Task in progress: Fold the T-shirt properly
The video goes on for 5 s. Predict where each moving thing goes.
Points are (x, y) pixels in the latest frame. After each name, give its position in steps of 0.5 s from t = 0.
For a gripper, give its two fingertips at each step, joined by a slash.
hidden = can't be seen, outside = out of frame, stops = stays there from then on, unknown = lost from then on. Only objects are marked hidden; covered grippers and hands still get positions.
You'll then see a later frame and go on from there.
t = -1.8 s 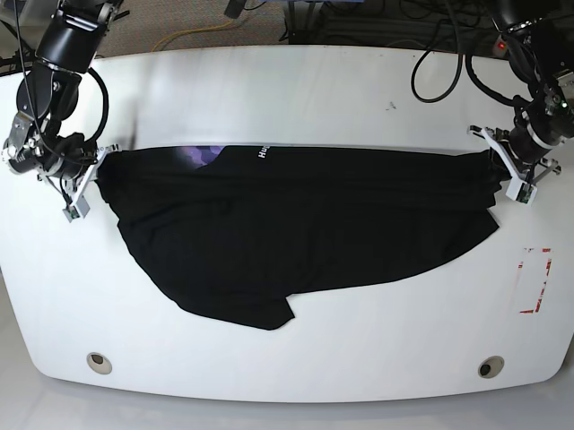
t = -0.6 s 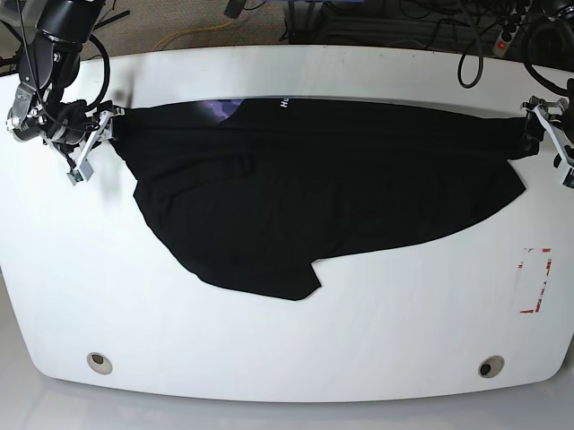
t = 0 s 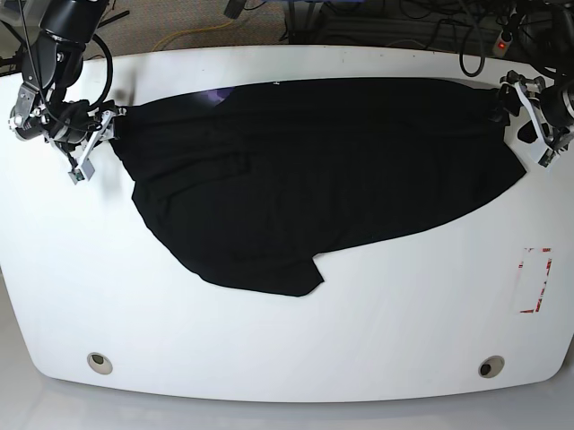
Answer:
black T-shirt: (304, 174) (304, 172) (304, 172) (304, 172) (304, 172) (304, 172) (308, 174) (312, 179) (320, 196) (317, 196) (314, 195)
robot's left gripper: (519, 141)/(491, 123) (503, 124)/(481, 110) (526, 188)/(501, 174) (553, 206)/(523, 194) (526, 175)/(498, 167) (524, 185)/(500, 182) (502, 183)/(501, 183) (519, 231)/(518, 230) (534, 266)/(531, 263) (560, 278)/(530, 259) outside/(548, 267)

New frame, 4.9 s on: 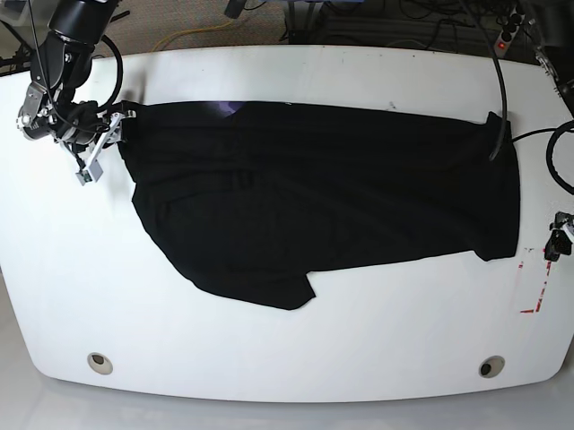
black T-shirt: (314, 195) (314, 195) (314, 195) (314, 195) (315, 194) (318, 192) (319, 190) (317, 185) (317, 185) (317, 185) (314, 183)
robot's left gripper: outside/(558, 261) (557, 219)/(529, 209) (509, 141)/(480, 128) (500, 135)/(471, 121) (499, 140)/(496, 138) (525, 133)/(522, 131) (560, 133)/(535, 116) (545, 139)/(522, 122) (500, 149)/(475, 133) (508, 117)/(482, 100) (507, 114)/(484, 101)
robot's right gripper: (131, 138)/(112, 142) (135, 140)/(116, 144) (137, 145)/(118, 148) (137, 145)/(118, 148) (131, 148)/(125, 150) (122, 147)/(117, 148) (120, 140)/(111, 142) (121, 135)/(92, 145) (128, 138)/(99, 146) (133, 118)/(104, 123) (124, 116)/(108, 118)

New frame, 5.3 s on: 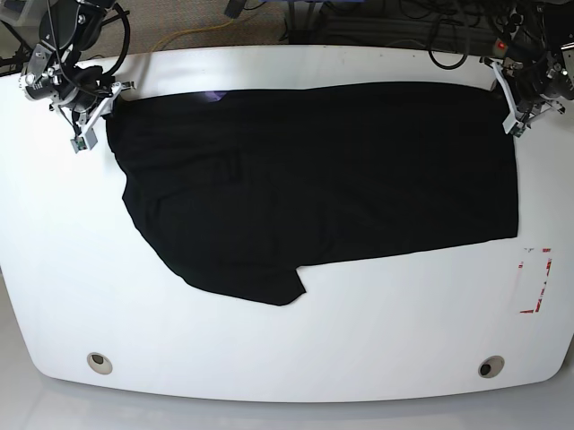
black T-shirt: (311, 181) (294, 174) (294, 174) (294, 174) (294, 175) (294, 175) (294, 175) (296, 175) stops
robot's left gripper: (504, 104)/(495, 99) (516, 102)/(507, 96) (509, 139)/(490, 127) (471, 129)/(453, 115) (474, 121)/(456, 108) (474, 121)/(456, 108) (474, 121)/(456, 108) (475, 122)/(458, 109) (478, 122)/(461, 109) (483, 136)/(465, 122) (493, 168)/(474, 155)
robot's right gripper: (117, 112)/(111, 113) (120, 94)/(89, 101) (121, 144)/(81, 156) (143, 179)/(107, 187) (150, 182)/(128, 186) (141, 190)/(130, 193) (136, 190)/(135, 191) (130, 217)/(130, 217) (137, 226)/(127, 229) (150, 255)/(120, 258) (168, 272)/(141, 268)

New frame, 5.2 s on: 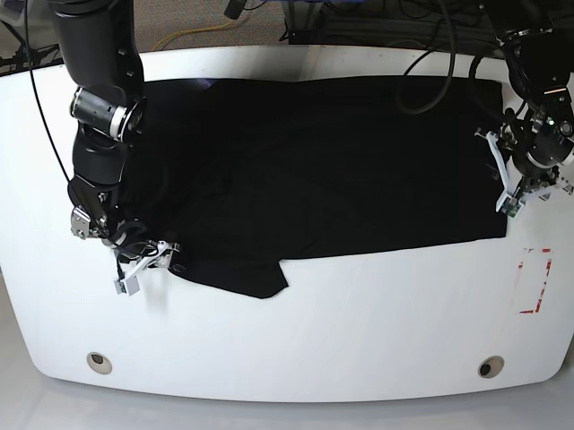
black T-shirt: (300, 175) (301, 175) (301, 175) (301, 177) (301, 177) (301, 177) (301, 177) (300, 185) (294, 188) (288, 170) (289, 157)
robot's left gripper: (513, 192)/(493, 180) (541, 241)/(508, 227) (518, 236)/(487, 233) (514, 235)/(484, 235) (498, 240)/(469, 239) (500, 240)/(472, 241) (489, 245)/(472, 247) (482, 246)/(481, 246) (486, 255)/(485, 255) (487, 229)/(486, 228) (486, 195)/(485, 194)
robot's right gripper: (182, 267)/(158, 263) (186, 262)/(182, 261) (186, 262)/(181, 261) (185, 261)/(181, 260) (186, 261)/(181, 260) (186, 261)/(181, 260) (186, 261)/(181, 260) (182, 269)/(178, 269) (145, 277)/(139, 277) (118, 236)/(112, 238) (131, 181)/(125, 183)

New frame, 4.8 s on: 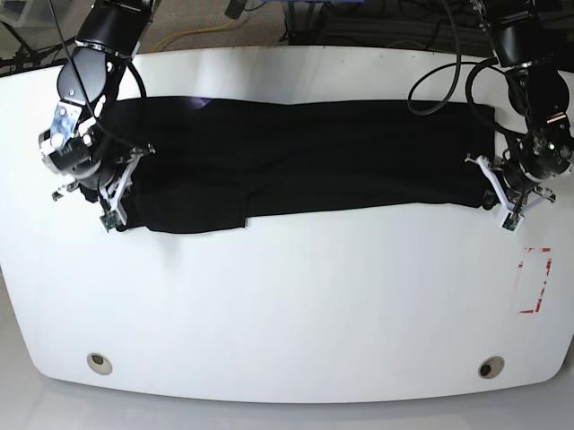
black T-shirt: (289, 158) (290, 156) (290, 156) (289, 155) (287, 154) (284, 150) (286, 141) (286, 138) (286, 137) (286, 142) (284, 171)
robot's left gripper: (486, 208)/(485, 207) (483, 180)/(482, 180) (485, 180)/(484, 180) (484, 177)/(483, 177) (483, 178)/(482, 177) (484, 199)/(483, 199) (484, 184)/(483, 184) (478, 167)/(465, 158) (488, 195)/(465, 183) (468, 151)/(446, 139) (466, 200)/(445, 191)
robot's right gripper: (123, 194)/(117, 196) (148, 200)/(119, 210) (169, 193)/(139, 199) (156, 194)/(126, 197) (145, 200)/(144, 200) (125, 205)/(124, 205) (121, 141)/(120, 142) (133, 126)/(96, 130) (157, 151)/(127, 156) (158, 144)/(135, 145) (157, 177)/(131, 180)

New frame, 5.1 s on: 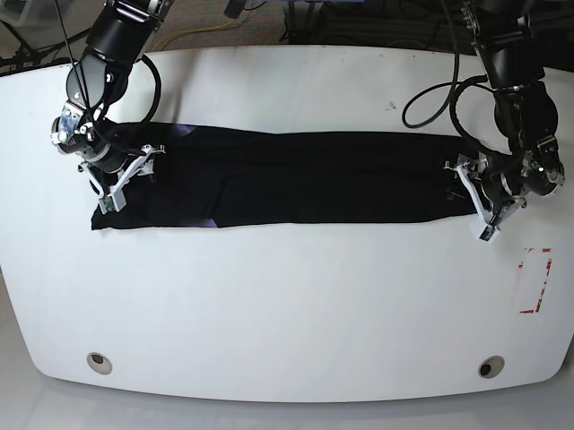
black T-shirt: (283, 177) (283, 177) (283, 177) (283, 177) (280, 181) (247, 180) (232, 179) (225, 179) (219, 179) stops
robot's left gripper: (467, 206)/(446, 197) (511, 201)/(484, 196) (481, 185)/(457, 183) (469, 190)/(447, 189) (455, 201)/(452, 200) (360, 209)/(357, 206) (302, 206)/(300, 203) (279, 207)/(266, 191) (246, 225)/(229, 199) (265, 232)/(238, 193) (261, 245)/(235, 211)

